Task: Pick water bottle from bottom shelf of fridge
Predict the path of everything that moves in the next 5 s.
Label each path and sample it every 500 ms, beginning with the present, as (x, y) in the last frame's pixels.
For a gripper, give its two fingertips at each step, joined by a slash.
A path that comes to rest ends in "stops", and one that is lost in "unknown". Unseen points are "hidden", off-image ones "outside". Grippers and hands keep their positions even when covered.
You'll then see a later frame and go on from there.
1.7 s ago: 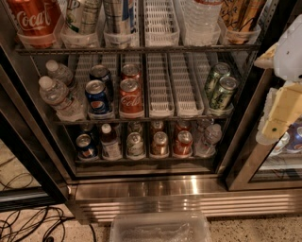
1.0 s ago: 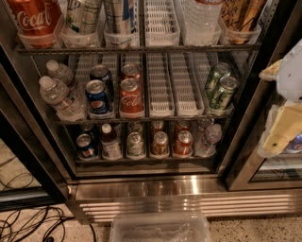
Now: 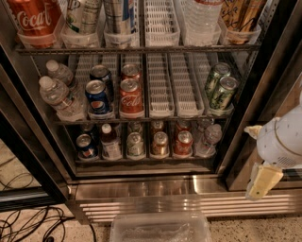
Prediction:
robot gripper with yellow fingers: (252, 198)/(245, 129) (250, 206)/(242, 138) (241, 206)/(243, 145) (229, 204)/(244, 151) (217, 201)/(246, 157) (208, 192)/(249, 157) (205, 188)/(250, 157) (203, 186)/(250, 158) (199, 184)/(247, 157) (195, 180)/(241, 156) (189, 173)/(226, 155)

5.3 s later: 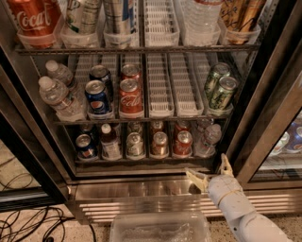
robot gripper with yellow fingers: (186, 171)/(223, 155) (186, 167)/(221, 155) (189, 163)/(216, 155) (188, 162)/(215, 154) (188, 159)/(217, 151) (188, 155)/(216, 148) (187, 151)/(216, 146) (189, 148)/(219, 144) (191, 145)/(220, 143) (193, 143)/(221, 142) (194, 141)/(221, 140)

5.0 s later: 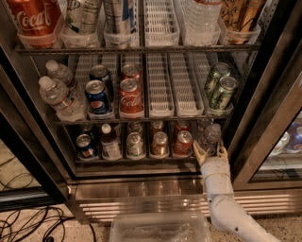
clear plastic water bottle: (208, 140) (208, 140) (208, 139) (208, 139) (208, 139) (208, 140) (208, 140) (209, 142) (213, 142) (219, 145) (227, 155)
clear plastic water bottle: (202, 129) (202, 129) (202, 129) (202, 129) (202, 129) (202, 129) (202, 129) (202, 129) (203, 130) (205, 135) (207, 142)
robot gripper with yellow fingers: (194, 141)/(221, 140) (193, 140)/(221, 139) (193, 140)/(220, 138) (194, 140)/(220, 138) (196, 140)/(220, 138) (197, 140)/(219, 139) (197, 140)/(219, 139) (198, 139)/(220, 139) (201, 137)/(224, 139) (207, 141)/(231, 143) (216, 152)/(240, 152)

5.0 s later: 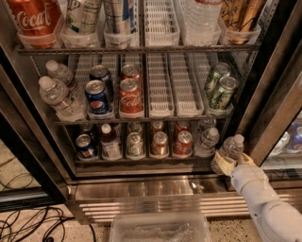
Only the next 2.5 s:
clear plastic water bottle: (227, 155) (227, 155) (225, 163) (221, 175) (211, 190) (202, 200)
robot gripper with yellow fingers: (216, 152)/(240, 152) (216, 152)/(239, 152) (213, 161)/(236, 159) (210, 174)/(233, 170) (200, 193)/(222, 182) (192, 208)/(213, 191)

